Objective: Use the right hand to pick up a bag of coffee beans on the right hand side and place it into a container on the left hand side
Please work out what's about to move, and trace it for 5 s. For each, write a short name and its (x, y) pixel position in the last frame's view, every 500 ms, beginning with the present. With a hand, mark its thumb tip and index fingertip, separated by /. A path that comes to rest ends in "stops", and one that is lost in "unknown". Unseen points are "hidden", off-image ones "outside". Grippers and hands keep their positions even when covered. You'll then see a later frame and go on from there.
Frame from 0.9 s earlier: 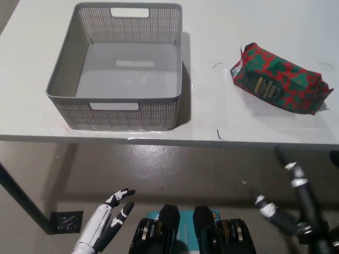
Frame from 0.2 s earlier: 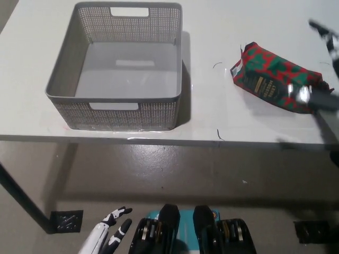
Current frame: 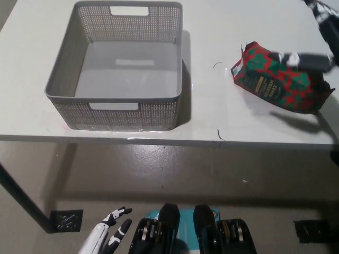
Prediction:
red and green coffee bag: (281, 80) (281, 80) (281, 80) (281, 80) (279, 81) (279, 82) (283, 79) (277, 56) hidden hidden (122, 31)
left robot hand: (130, 220)/(132, 210) (129, 218)/(131, 206) (129, 216)/(130, 205) (130, 214)/(132, 202) (130, 208)/(132, 196) (130, 204)/(132, 192) (130, 202)/(132, 189) (131, 201)/(133, 189) (131, 202)/(132, 190) (133, 203)/(135, 192) (137, 206)/(138, 193)
right robot hand: (269, 55)/(298, 0) (272, 25)/(296, 0) (273, 46)/(296, 7) (266, 54)/(288, 19) (252, 80)/(270, 48) (252, 91)/(265, 62) (265, 83)/(273, 58) (267, 54)/(279, 31) outside outside outside

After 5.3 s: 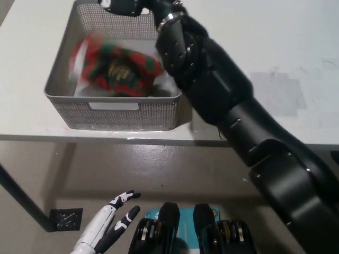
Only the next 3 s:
left robot hand: (139, 207)/(140, 195) (143, 209)/(145, 197) (143, 209)/(144, 197) (141, 207)/(142, 196) (134, 203)/(136, 191) (128, 200)/(131, 187) (123, 200)/(129, 188)
right robot hand: (95, 0)/(111, 0) (116, 6)/(140, 0) (180, 61)/(214, 29) (242, 139)/(283, 75) (237, 218)/(266, 178) (235, 215)/(260, 178) (233, 220)/(257, 181)

